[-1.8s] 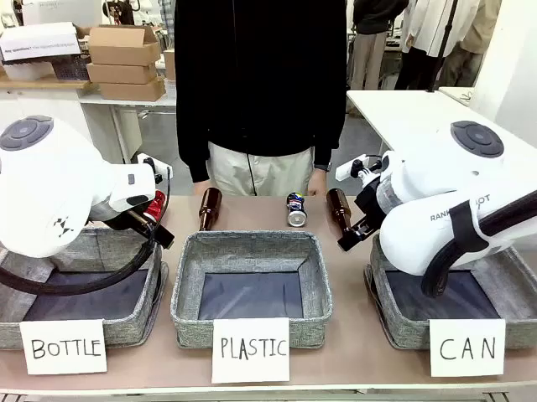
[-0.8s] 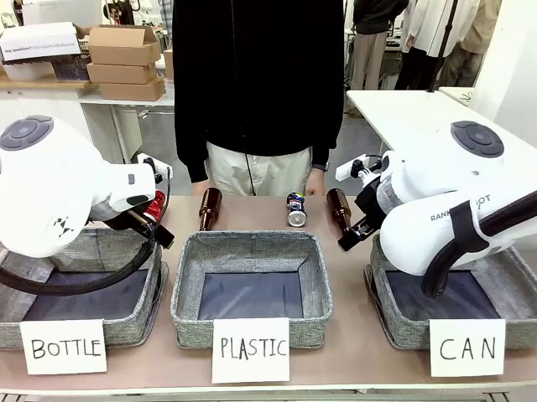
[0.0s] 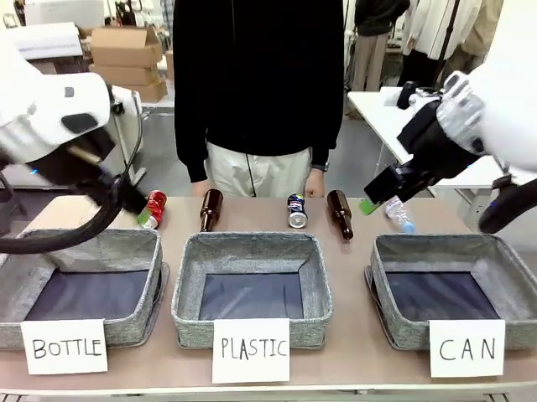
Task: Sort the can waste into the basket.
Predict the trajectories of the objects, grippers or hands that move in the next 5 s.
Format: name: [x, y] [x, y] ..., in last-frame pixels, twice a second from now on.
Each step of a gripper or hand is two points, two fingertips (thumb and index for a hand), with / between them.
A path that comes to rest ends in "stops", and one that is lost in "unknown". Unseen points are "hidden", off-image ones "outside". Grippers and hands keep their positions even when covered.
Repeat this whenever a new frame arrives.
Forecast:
brown glass bottle: [339, 211] [339, 211] [339, 211] [339, 209] [339, 208] [299, 137] [268, 79] [262, 60] [256, 40] [194, 57] [93, 228]
hand on the left: [208, 200]/[201, 209] [208, 200]/[201, 208] [208, 199]/[202, 207] [209, 198]/[203, 207] [210, 198]/[204, 206] [210, 198]/[203, 207] [218, 161]/[215, 172] [234, 99]/[236, 113] [249, 36]/[258, 54] [211, 53]/[192, 62] [106, 229]/[72, 226]
hand on the right: [306, 195]/[313, 202] [306, 194]/[312, 200] [308, 194]/[317, 200] [316, 196]/[330, 203] [323, 198]/[343, 206] [297, 128]/[301, 141] [276, 70]/[267, 88] [273, 52]/[262, 75] [269, 34]/[258, 61] [278, 136]/[281, 151] [297, 183]/[303, 191]
robot's left gripper: [143, 216]/[105, 199] [130, 233]/[91, 215] [45, 157]/[43, 170] [19, 135]/[49, 172] [3, 138]/[28, 171] [62, 131]/[59, 156] [138, 138]/[118, 155] [29, 114]/[12, 135] outside outside outside
robot's right gripper: [397, 198]/[362, 207] [402, 197]/[368, 202] [432, 184]/[433, 144] [475, 160]/[493, 99] [472, 167]/[493, 105] stops

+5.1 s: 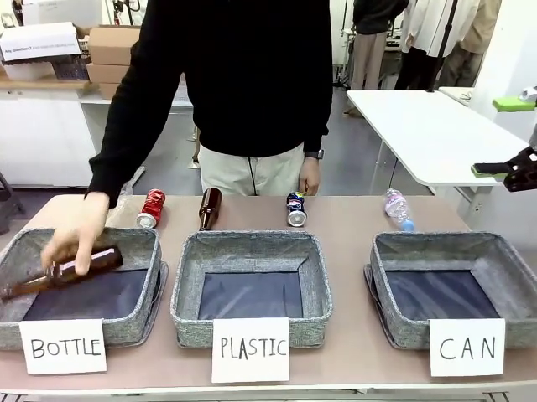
brown glass bottle: [71, 271] [84, 287] [93, 293] [99, 296] stops
small plastic water bottle with pink label: [399, 210] [399, 210] [399, 210] [399, 210] [399, 210] [400, 210] [400, 211] [378, 188] [279, 18] [272, 23] [270, 147]
hand on the left: [81, 272]/[45, 266] [99, 239]/[63, 245] [185, 198]/[169, 206] [200, 195]/[192, 204] [199, 198]/[192, 207] [201, 199]/[193, 208] [207, 199]/[199, 208] [211, 199]/[203, 209] [211, 200]/[203, 209] [209, 199]/[201, 209] [208, 197]/[200, 206]
hand on the right: [301, 190]/[307, 196] [300, 191]/[306, 197] [296, 192]/[302, 199] [291, 190]/[297, 197] [291, 190]/[297, 196] [302, 192]/[310, 198] [352, 204]/[373, 205] [363, 190]/[389, 189] [265, 24]/[285, 8] [258, 23]/[283, 3] [265, 90]/[285, 85]
robot's left gripper: outside outside outside outside outside [114, 141]/[93, 145] [168, 183]/[143, 181] [168, 191]/[142, 189] [179, 200]/[152, 196] [173, 211]/[160, 210] [168, 212]/[165, 211]

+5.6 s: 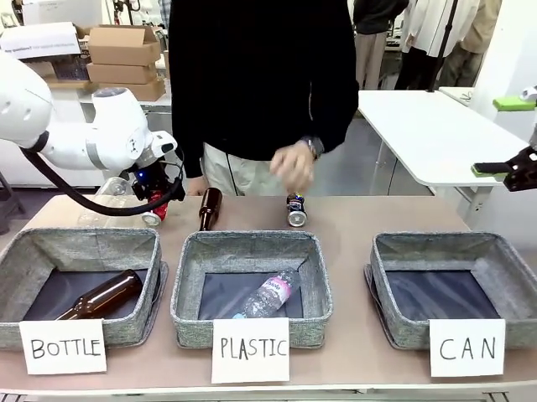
brown glass bottle: [210, 209] [210, 209] [210, 209] [210, 209] [216, 186] [227, 147] [238, 107] [249, 68] [252, 47] hidden [252, 44]
red soda can: [156, 206] [123, 170] [57, 201] [165, 182] [242, 185] [300, 202] [357, 220] [414, 238] [438, 279] [441, 288] [441, 288]
hand on the left: [206, 193]/[199, 203] [204, 199]/[196, 208] [196, 199]/[188, 208] [199, 199]/[192, 208] [210, 179]/[203, 186] [226, 144]/[219, 151] [242, 110]/[235, 115] [258, 76]/[251, 79] [250, 42]/[258, 55] [247, 35]/[258, 50] [247, 33]/[259, 50]
hand on the right: [274, 170]/[287, 184] [291, 188]/[297, 196] [284, 191]/[291, 198] [287, 192]/[294, 198] outside outside outside outside outside [300, 194]/[306, 201] [300, 194]/[306, 201]
robot's left gripper: [169, 208]/[165, 208] [144, 173]/[141, 173] [97, 194]/[94, 195] [154, 182]/[151, 182] [365, 182]/[362, 181] [466, 234]/[463, 231] [460, 245]/[449, 235] [465, 243]/[449, 228] [465, 241]/[439, 218] [417, 229]/[390, 212] [268, 155]/[240, 164]
robot's right gripper: [475, 168]/[494, 107] [475, 168]/[495, 106] [475, 168]/[495, 107] [519, 161]/outside outside outside outside outside outside outside outside

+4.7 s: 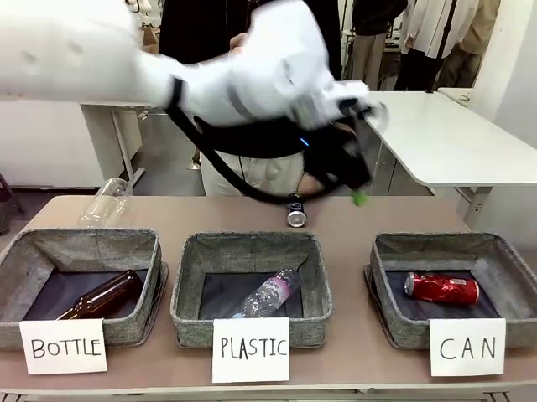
brown glass bottle: hidden [252, 44] [253, 44] [201, 110] [114, 221] [65, 290] [69, 293] stops
hand on the left: [247, 35]/[258, 50] [248, 34]/[260, 51] [248, 36]/[260, 51] [199, 104]/[197, 116] [117, 219]/[94, 226] [70, 291]/[35, 296] [171, 211]/[158, 221] [209, 184]/[203, 195] [201, 194]/[193, 204] [191, 182]/[184, 192] [150, 192]/[121, 193]
robot's left gripper: [358, 202]/[329, 192] [221, 130]/[199, 152] [91, 104]/[97, 146] stops
robot's right gripper: outside [496, 157]/[496, 103] [412, 143]/[409, 88] [417, 140]/[415, 85] [417, 141]/[415, 86] [359, 175]/[335, 136] [331, 208]/[298, 189] [333, 214]/[301, 198] [311, 214]/[283, 202] [307, 217]/[278, 208] [301, 218]/[282, 214]

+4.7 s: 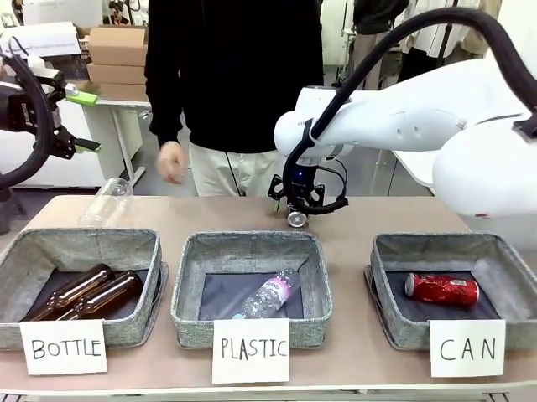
dark blue soda can: [296, 209] [293, 209] [293, 210] [302, 194] [372, 205] [413, 229] [425, 257] [421, 303] stops
small plastic water bottle with pink label: [268, 296] [268, 296] [268, 296] [268, 296] [268, 296] [273, 296] [283, 296] [279, 293] stops
large clear plastic bottle: [104, 207] [99, 209] [186, 136] [235, 44] [227, 59] [227, 157] [239, 290] [240, 284] stops
hand on the left: [185, 173]/[178, 183] [127, 205]/[83, 200] [181, 133]/[186, 138] [217, 39]/[234, 57] [201, 62]/[237, 75] [206, 151]/[227, 167] [234, 261]/[211, 291] [227, 184]/[207, 201] [202, 193]/[194, 201] [202, 197]/[193, 205] [204, 198]/[196, 206]
robot's right gripper: [307, 217]/[277, 209] [296, 221]/[288, 219] [301, 222]/[286, 219] [305, 213]/[289, 210] [390, 195]/[370, 194] [436, 262]/[418, 261] [439, 275]/[421, 273] [446, 266]/[414, 261] [452, 262]/[410, 256] [416, 219]/[387, 192] [410, 154]/[421, 98]

